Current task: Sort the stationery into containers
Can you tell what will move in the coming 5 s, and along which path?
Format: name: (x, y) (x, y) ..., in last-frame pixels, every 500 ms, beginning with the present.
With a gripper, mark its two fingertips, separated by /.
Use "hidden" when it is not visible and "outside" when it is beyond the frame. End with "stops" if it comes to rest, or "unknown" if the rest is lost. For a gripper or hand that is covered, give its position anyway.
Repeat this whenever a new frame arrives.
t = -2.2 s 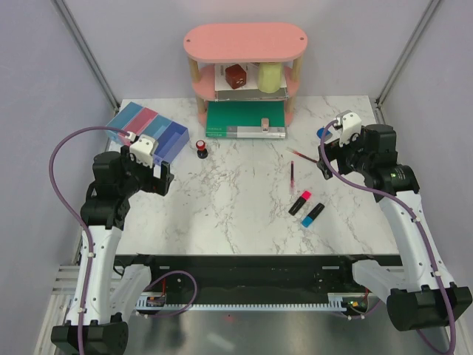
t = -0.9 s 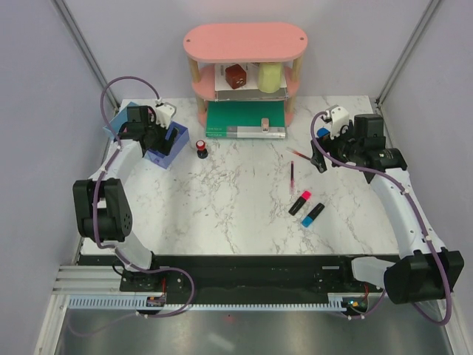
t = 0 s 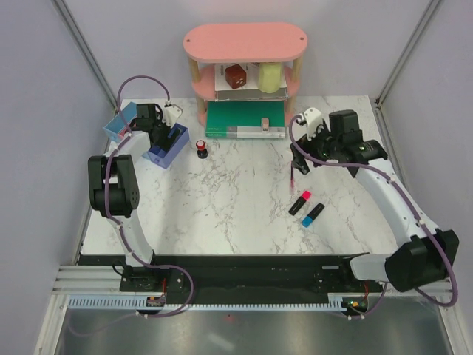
robot's left gripper: (153, 132)/(170, 143) (157, 130)/(173, 140) (188, 129)/(202, 143) (198, 139)/(210, 151) (200, 141)/(211, 152) (201, 147)/(206, 153) (201, 147)/(207, 152) (188, 124)/(196, 130) (167, 114)/(175, 118) (163, 114)/(171, 118) (159, 121)/(167, 124)
robot's right gripper: (293, 164)/(310, 149) (273, 150)/(288, 134) (283, 155)/(300, 138) (285, 155)/(303, 138) stops

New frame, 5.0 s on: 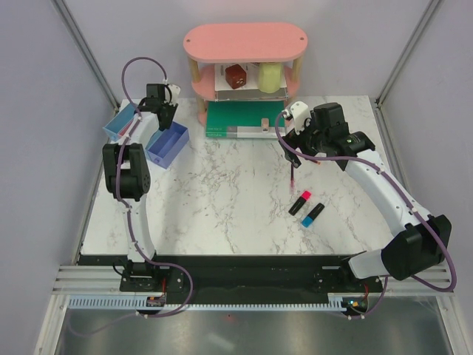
four-compartment blue, pink and purple organizer: (147, 135) (148, 135) (149, 135) (150, 136) (153, 138) (154, 139) (155, 139) (163, 144) (182, 153) (201, 160) (211, 161)
robot's left gripper: (159, 120)/(167, 124) (158, 122)/(166, 125) (154, 119)/(169, 124) (157, 124)/(172, 130) (163, 141)/(175, 147) (172, 150)/(181, 155) (177, 158)/(184, 162) (187, 161)/(195, 166) (219, 167)/(226, 172) (238, 173)/(245, 177) (259, 169)/(265, 173)

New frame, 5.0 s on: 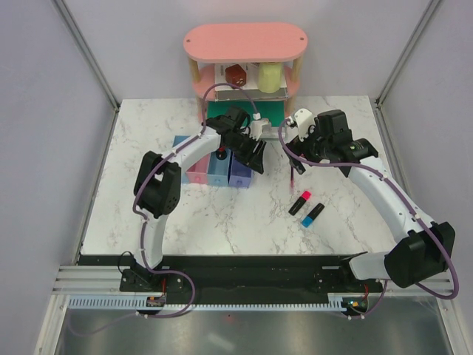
small black stamp with red top: (221, 152) hidden hidden hidden hidden hidden (221, 151) (221, 151) (221, 151) (221, 151) (230, 155)
robot's left gripper: (256, 169)/(263, 173) (270, 170)/(276, 174) (246, 156)/(252, 161) (240, 167)/(245, 171) (238, 169)/(243, 172) (229, 144)/(235, 148) (210, 147)/(217, 150) (203, 156)/(211, 159) (199, 158)/(206, 162) (199, 168)/(206, 171) (208, 170)/(215, 174)

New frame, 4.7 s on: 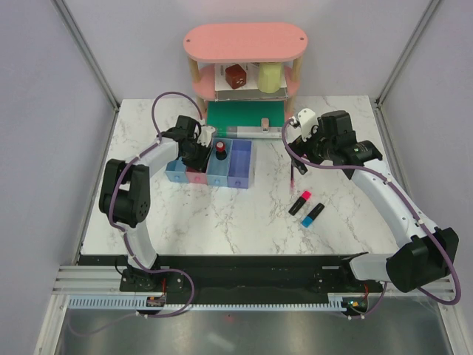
four-compartment blue, pink and purple organizer: (209, 162) (224, 169) (227, 171) (229, 173) stops
small black stamp with red top: (221, 151) (236, 157) (238, 160) (241, 163) stops
robot's left gripper: (200, 168)/(207, 171) (213, 173)/(220, 177) (217, 180)/(223, 183) (215, 173)/(222, 177) (205, 166)/(218, 177) (198, 169)/(212, 182) (194, 169)/(207, 182) (193, 174)/(206, 187) (193, 177)/(206, 190) (192, 179)/(205, 191) (189, 179)/(203, 191)
robot's right gripper: (293, 162)/(311, 145) (303, 156)/(323, 141) (306, 150)/(326, 139) (282, 142)/(300, 133) (266, 137)/(283, 129) (261, 133)/(277, 126) (258, 135)/(271, 130) (261, 132)/(274, 127) (261, 127)/(268, 125) (263, 128)/(266, 126) (269, 124)/(273, 122)

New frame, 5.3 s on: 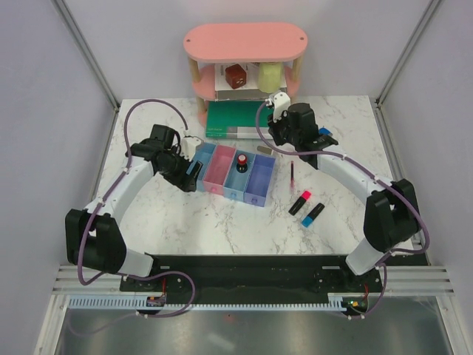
four-compartment blue, pink and purple organizer: (230, 174) (230, 174) (230, 174) (230, 174) (225, 181) (222, 187) stops
small black stamp with red top: (242, 163) (242, 163) (242, 163) (242, 163) (238, 173) (235, 182) stops
small pink stapler: (265, 150) hidden hidden hidden hidden hidden (260, 156) (260, 156) (260, 156) (260, 156) (260, 160)
robot's left gripper: (180, 179)/(195, 189) (177, 176)/(192, 186) (176, 180)/(191, 189) (168, 172)/(183, 182) (169, 159)/(184, 171) (170, 160)/(186, 171) (172, 161)/(187, 172) (172, 162)/(188, 173) (173, 164)/(188, 175) stops
robot's right gripper: (269, 131)/(271, 130) (268, 144)/(274, 139) (261, 148)/(270, 140) (262, 151)/(270, 144) (251, 163)/(257, 154) (250, 171)/(256, 162) (262, 146)/(269, 136) (260, 155)/(266, 146) (259, 160)/(265, 151) (261, 164)/(266, 156) (264, 164)/(268, 158)

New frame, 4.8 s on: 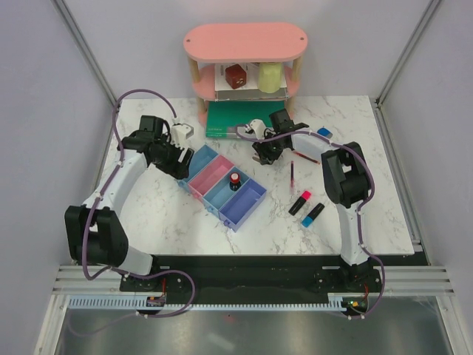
four-compartment blue, pink and purple organizer: (222, 187) (221, 187) (220, 186) (220, 186) (220, 186) (220, 186) (220, 186) (220, 186) (223, 183) (231, 179) (236, 170)
small black stamp with red top: (235, 182) (234, 182) (234, 181) (234, 181) (234, 181) (234, 181) (234, 181) (234, 181) (237, 177) (244, 170) (247, 160)
small pink stapler: (260, 157) (259, 166) (259, 175) (250, 190) (245, 198) (244, 201) (243, 202) (244, 202) (250, 196) (261, 187) (268, 171)
robot's left gripper: (172, 166)/(187, 175) (165, 167)/(181, 174) (162, 163)/(178, 169) (162, 162)/(178, 169) (162, 161)/(179, 167) (162, 160)/(179, 167) (162, 161)/(179, 167) (163, 156)/(180, 163) (162, 154)/(180, 161) (162, 153)/(179, 160) (163, 158)/(181, 164)
robot's right gripper: (262, 163)/(265, 157) (266, 149)/(270, 142) (262, 180)/(265, 173) (253, 195)/(255, 187) (249, 204)/(251, 196) (246, 204)/(248, 195) (245, 202)/(249, 189) (251, 183)/(256, 169) (254, 180)/(260, 167) (264, 168)/(271, 155) (266, 152)/(273, 139)

